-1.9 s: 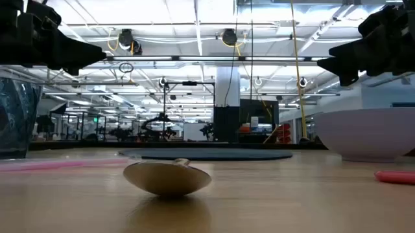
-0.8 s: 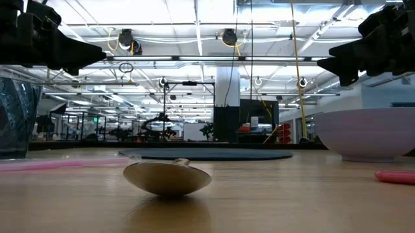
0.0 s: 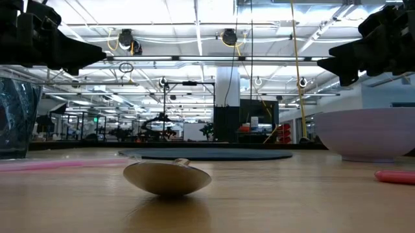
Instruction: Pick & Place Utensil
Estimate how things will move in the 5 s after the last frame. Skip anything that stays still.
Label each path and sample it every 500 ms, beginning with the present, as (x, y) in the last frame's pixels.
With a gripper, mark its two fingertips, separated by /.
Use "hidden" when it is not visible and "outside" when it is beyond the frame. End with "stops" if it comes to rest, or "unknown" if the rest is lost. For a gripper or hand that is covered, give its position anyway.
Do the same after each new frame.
robot's left gripper: (106, 55)/(102, 50) (106, 55)/(102, 50) (106, 55)/(102, 50) (106, 55)/(102, 48) (106, 55)/(102, 48) (104, 34)/(99, 25) outside (117, 11)/(111, 2) (118, 12)/(111, 2) (118, 13)/(112, 3) (118, 16)/(112, 7)
robot's right gripper: (330, 59)/(320, 68) (330, 59)/(320, 68) (330, 59)/(320, 68) (330, 58)/(320, 68) (328, 48)/(319, 63) (332, 10)/(320, 28) (306, 46)/(304, 56) (339, 82)/(341, 85) (352, 96)/(357, 98) (355, 112)/(359, 114) (363, 119)/(367, 120)

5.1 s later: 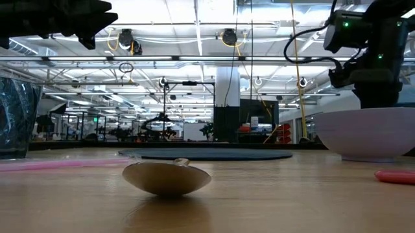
lavender bowl: (367, 134) (365, 134) (324, 122) (283, 110) (249, 113) (235, 124) (225, 132) (221, 133) stops
robot's left gripper: (118, 16)/(112, 7) (119, 16)/(113, 7) (119, 16)/(113, 7) (123, 27)/(121, 20) (128, 34)/(127, 27) (128, 34)/(127, 27) (128, 35)/(127, 27) (133, 49)/(135, 42) (168, 69)/(172, 65) (190, 91)/(195, 85) (194, 111)/(202, 107)
robot's right gripper: (366, 122)/(369, 123) (362, 122)/(362, 123) (350, 112)/(350, 113) (291, 89)/(291, 89) (243, 108)/(243, 108) (241, 123)/(241, 123) (238, 121)/(238, 122) (232, 117)/(235, 120) (240, 86)/(244, 90) (284, 50)/(284, 58) (312, 18)/(302, 28)

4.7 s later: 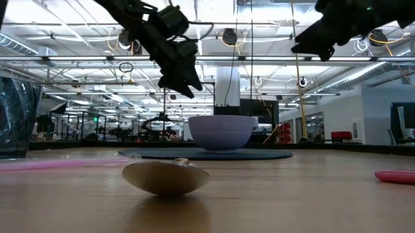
lavender bowl: (221, 133) (221, 133) (221, 133) (218, 133) (214, 132) (209, 131) (193, 120) (172, 131) stops
robot's left gripper: (193, 97)/(201, 90) (195, 116)/(203, 112) (194, 121)/(201, 117) (191, 127)/(198, 123) (194, 125)/(196, 125) (195, 124)/(195, 124) (180, 113)/(180, 113) (162, 121)/(162, 120) (159, 128)/(160, 128) (161, 129)/(164, 128) (167, 118)/(172, 116)
robot's right gripper: (296, 35)/(293, 45) (314, 15)/(304, 26) (315, 14)/(304, 25) (315, 15)/(304, 25) (315, 15)/(304, 25) (315, 16)/(305, 26) (317, 29)/(306, 39) stops

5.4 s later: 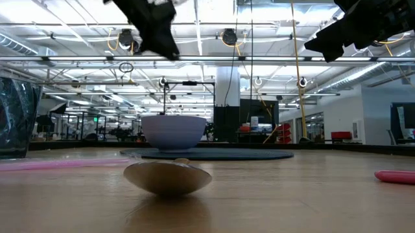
red-handled fork: (397, 177) (397, 177) (397, 177) (397, 177) (397, 177) (397, 177) (397, 177) (397, 177) (393, 173) (389, 168) (389, 167)
robot's left gripper: (175, 59)/(178, 54) (152, 13)/(150, 6) (139, 8)/outside outside outside outside outside outside stops
robot's right gripper: (315, 30)/(306, 40) (317, 25)/(304, 38) (316, 17)/(301, 32) (374, 68)/(355, 83) outside outside outside outside outside outside outside

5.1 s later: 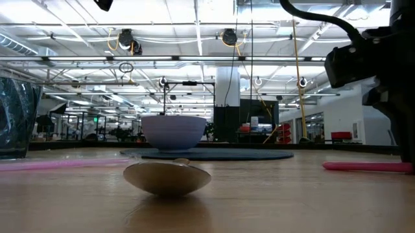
red-handled fork: (389, 167) (389, 167) (365, 142) (340, 117) (316, 93) (278, 62) (240, 32) (223, 19) (221, 18) stops
robot's right gripper: outside outside (401, 168)/(398, 167) (345, 110)/(344, 109) (293, 78)/(292, 78) (239, 34)/(238, 35) outside outside outside stops

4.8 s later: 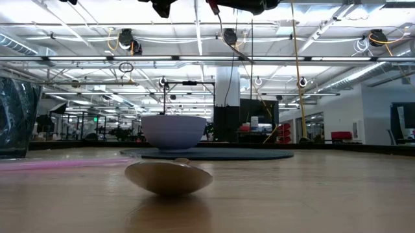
red-handled fork: (220, 19) (219, 20) (218, 20) (217, 20) (215, 25) (210, 34) (206, 43) (192, 61) (177, 89) (175, 107) (174, 111)
robot's left gripper: outside outside outside outside outside outside outside (188, 36)/(190, 34) (177, 72)/(179, 70) (177, 94)/(179, 92) (176, 100)/(178, 98)
robot's right gripper: outside outside outside outside outside outside/(212, 5) (217, 28)/(225, 29) (226, 41)/(231, 41) (255, 62)/(254, 61) (258, 63)/(256, 61) (258, 63)/(257, 62)

